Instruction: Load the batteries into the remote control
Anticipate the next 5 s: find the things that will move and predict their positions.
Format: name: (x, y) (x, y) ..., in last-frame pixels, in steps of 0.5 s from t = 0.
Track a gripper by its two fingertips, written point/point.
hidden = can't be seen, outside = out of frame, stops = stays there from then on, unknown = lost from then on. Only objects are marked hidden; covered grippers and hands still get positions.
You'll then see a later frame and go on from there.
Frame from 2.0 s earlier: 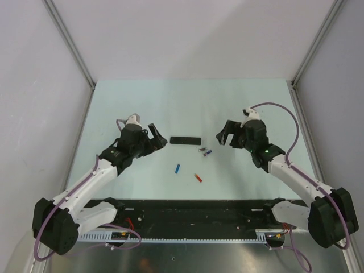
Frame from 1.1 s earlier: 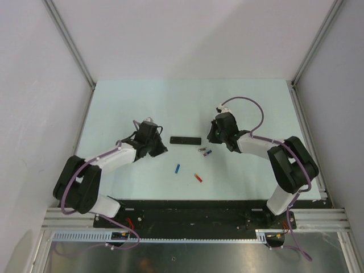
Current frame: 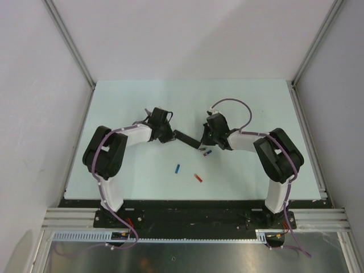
black remote control: (187, 139) (187, 139) (186, 138) (186, 138) (186, 138) (185, 137) (185, 136) (186, 134) (186, 130) (187, 129) (189, 128)
robot's left gripper: (174, 139)/(174, 139) (172, 129)/(173, 128) (172, 130)/(188, 124) (175, 140)/(192, 136) (177, 138)/(191, 135) (179, 137)/(188, 135) (179, 137)/(185, 135) (184, 131)/(190, 130) (184, 122)/(187, 123) (187, 120)/(188, 121) (188, 120)/(189, 121)
robot's right gripper: (202, 141)/(202, 141) (194, 144)/(194, 144) (203, 128)/(215, 128) (206, 139)/(219, 138) (210, 140)/(223, 139) (210, 141)/(224, 140) (212, 142)/(226, 142) (209, 140)/(220, 142) (195, 146)/(201, 144) (190, 145)/(195, 141) (188, 143)/(191, 141)

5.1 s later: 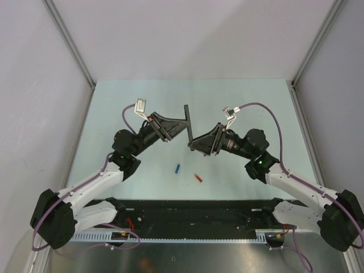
black remote control: (189, 127) (189, 129) (189, 132) (192, 138) (193, 142) (190, 143) (188, 143) (187, 141) (176, 133) (170, 136) (170, 136)
black battery cover: hidden hidden (193, 147) hidden hidden hidden hidden (191, 154) (183, 144) (178, 146) (178, 146)
robot's left gripper: (188, 121)/(189, 121) (188, 122)/(189, 123) (184, 122)/(186, 123) (175, 129)/(181, 130) (185, 138)/(194, 137) (191, 133)/(194, 133) (191, 133)/(195, 133) (193, 133)/(194, 133) (177, 124)/(178, 124) (172, 127)/(173, 127) (172, 126)/(172, 126)
robot's right gripper: (188, 143)/(190, 141) (188, 145)/(189, 143) (188, 150)/(191, 147) (196, 150)/(204, 146) (195, 153)/(202, 149) (192, 155)/(200, 151) (191, 155)/(198, 151) (185, 157)/(203, 148) (196, 146)/(214, 141) (185, 143)/(193, 145) (179, 145)/(183, 147)

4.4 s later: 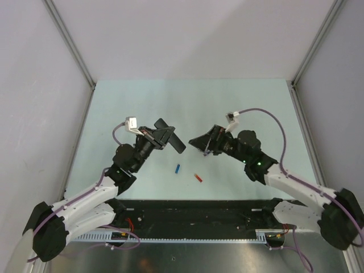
black remote control: (170, 136) (170, 136) (170, 136) (169, 135) (169, 135) (169, 136) (171, 136) (180, 146) (183, 147) stops
black battery cover: (178, 146) (178, 146) (178, 146) (177, 145) (177, 145) (177, 146) (179, 147) (186, 158) stops
robot's left gripper: (172, 127)/(173, 127) (171, 125)/(172, 125) (173, 127)/(174, 127) (172, 127)/(173, 127) (171, 126)/(172, 126) (173, 128)/(174, 128) (172, 127)/(173, 127) (184, 138)/(184, 137) (186, 137)/(187, 137) stops
robot's right gripper: (189, 141)/(198, 143) (179, 145)/(183, 146) (177, 143)/(181, 145) (176, 142)/(179, 144) (176, 142)/(178, 143) (174, 142)/(180, 145) (186, 141)/(200, 139) (183, 156)/(202, 148) (182, 162)/(197, 153) (184, 160)/(194, 155) (184, 161)/(193, 156)

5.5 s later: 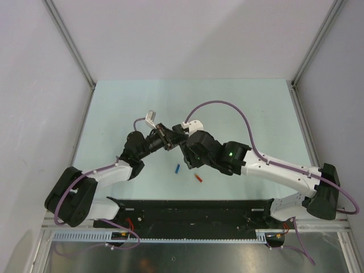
black remote control: (184, 144) (182, 141) (179, 138) (175, 135) (172, 147) (171, 161) (170, 163) (169, 162) (168, 161) (165, 163) (164, 164)
black battery cover: (189, 158) hidden hidden hidden hidden hidden (230, 155) hidden hidden (230, 155) (230, 155)
robot's left gripper: (188, 136)/(188, 135) (190, 134)/(190, 133) (187, 131)/(187, 130) (179, 128)/(180, 128) (177, 140)/(177, 139) (177, 155)/(177, 154) (176, 156)/(176, 155) (173, 156)/(173, 156) (174, 153)/(174, 152) (171, 155)/(171, 155) (170, 156)/(170, 156)
robot's right gripper: (186, 160)/(193, 156) (187, 159)/(194, 155) (188, 162)/(197, 157) (203, 152)/(212, 149) (226, 154)/(234, 153) (226, 156)/(236, 155) (220, 152)/(235, 150) (214, 156)/(226, 154) (198, 163)/(209, 159) (197, 177)/(206, 173) (195, 179)/(204, 174)

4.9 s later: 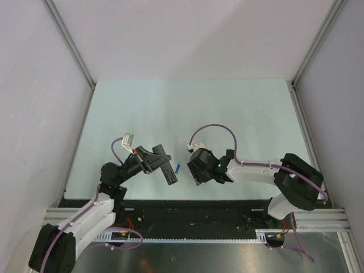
robot's right gripper: (195, 179)/(204, 174) (181, 165)/(193, 162) (176, 164)/(186, 165) (175, 165)/(181, 165) (175, 164)/(178, 164) (177, 164)/(179, 164) (181, 161)/(186, 160) (182, 162)/(189, 161) (181, 166)/(186, 166) (183, 166)/(185, 166) (184, 165)/(187, 164)

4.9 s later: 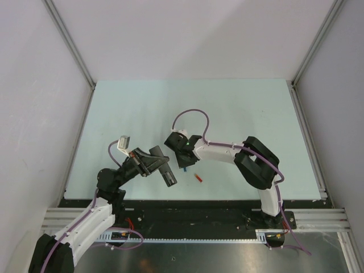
black remote control: (163, 166) (163, 166) (163, 166) (167, 160) (171, 154) (175, 149) (178, 148) (180, 147) (181, 147) stops
blue battery: (184, 167) (184, 167) (184, 167) (192, 161) (200, 154) (198, 153) (192, 155) (186, 158) stops
robot's left gripper: (168, 157)/(168, 157) (168, 157)/(168, 157) (168, 157)/(168, 157) (168, 157)/(168, 157) (173, 150)/(173, 150) (182, 139)/(182, 138) (186, 138)/(186, 138) (187, 138)/(187, 138) (187, 140)/(187, 139) stops
robot's right gripper: (184, 166)/(187, 165) (183, 165)/(187, 163) (183, 164)/(186, 163) (186, 163)/(186, 163) (201, 144)/(201, 144) (190, 146)/(190, 146) (184, 145)/(184, 145) (183, 148)/(183, 148) (183, 151)/(183, 151) (183, 152)/(183, 152) (186, 151)/(186, 151)

